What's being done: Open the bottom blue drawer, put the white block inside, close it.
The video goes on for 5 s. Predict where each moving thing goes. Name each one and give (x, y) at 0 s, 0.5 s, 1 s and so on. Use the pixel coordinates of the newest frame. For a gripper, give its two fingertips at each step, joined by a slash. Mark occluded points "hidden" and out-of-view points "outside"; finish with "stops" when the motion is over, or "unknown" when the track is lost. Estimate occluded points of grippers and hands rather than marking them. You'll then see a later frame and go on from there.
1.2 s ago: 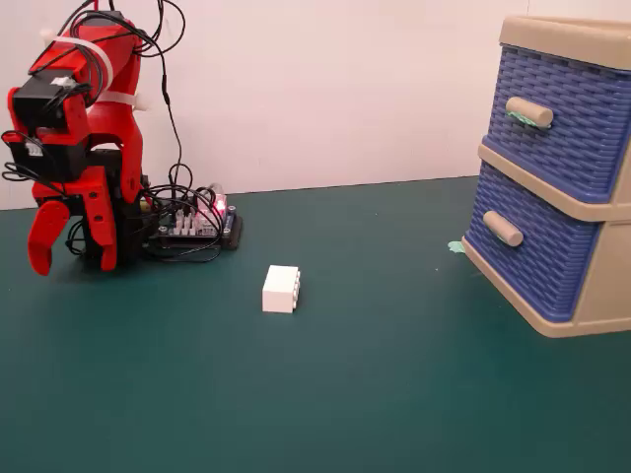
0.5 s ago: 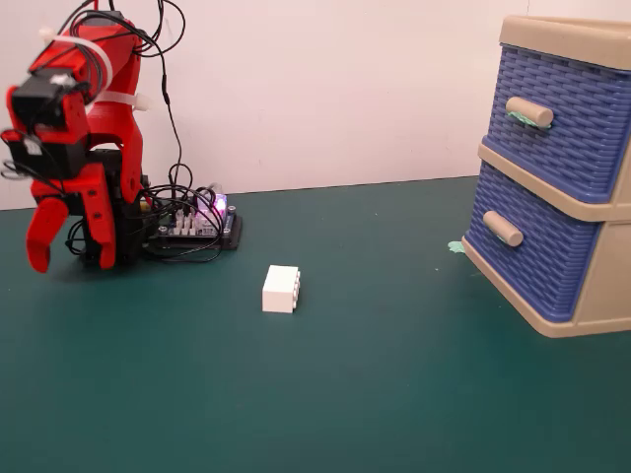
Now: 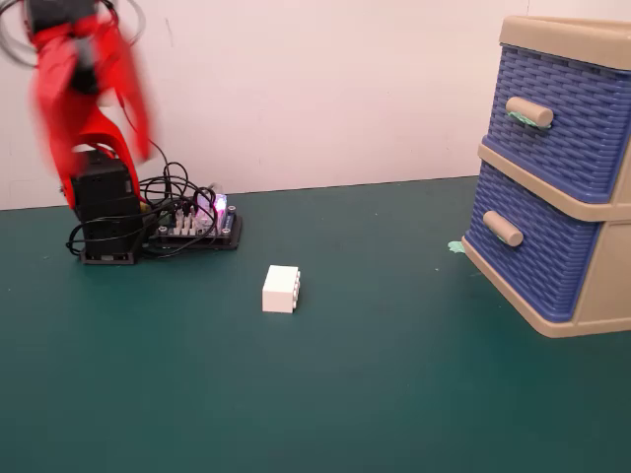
white block: (281, 289) (281, 289) (281, 289) (281, 289) (281, 289) (281, 289) (281, 289) (281, 289) (281, 289) (306, 234) (347, 143)
blue drawer with beige handle: (586, 232) (586, 232) (586, 232) (586, 232) (577, 232) (529, 234) (480, 237) stops
red robot gripper: (71, 174)/(145, 157) (388, 261)/(427, 216) (469, 271)/(484, 218) (497, 243)/(507, 201) (486, 242)/(499, 216) (431, 244)/(445, 219) (366, 252)/(384, 227) (317, 268)/(354, 254) (268, 285)/(325, 281) (278, 244)/(335, 233) (326, 164)/(371, 136)

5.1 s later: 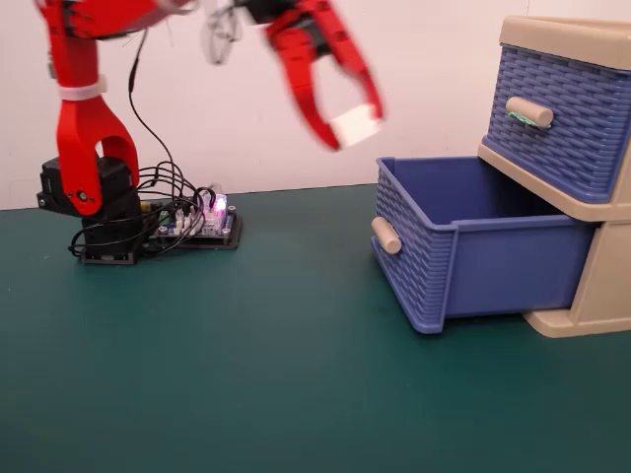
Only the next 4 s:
blue drawer with beige handle: (480, 237) (484, 237) (489, 237) (513, 236) (586, 232) stops
red robot gripper: (336, 148)/(379, 116) (337, 177)/(386, 154) (338, 207)/(393, 191) (367, 233)/(422, 218) (467, 257)/(514, 221) (194, 229)/(269, 222) (37, 231)/(121, 236) (49, 259)/(117, 259) (49, 261)/(114, 262)

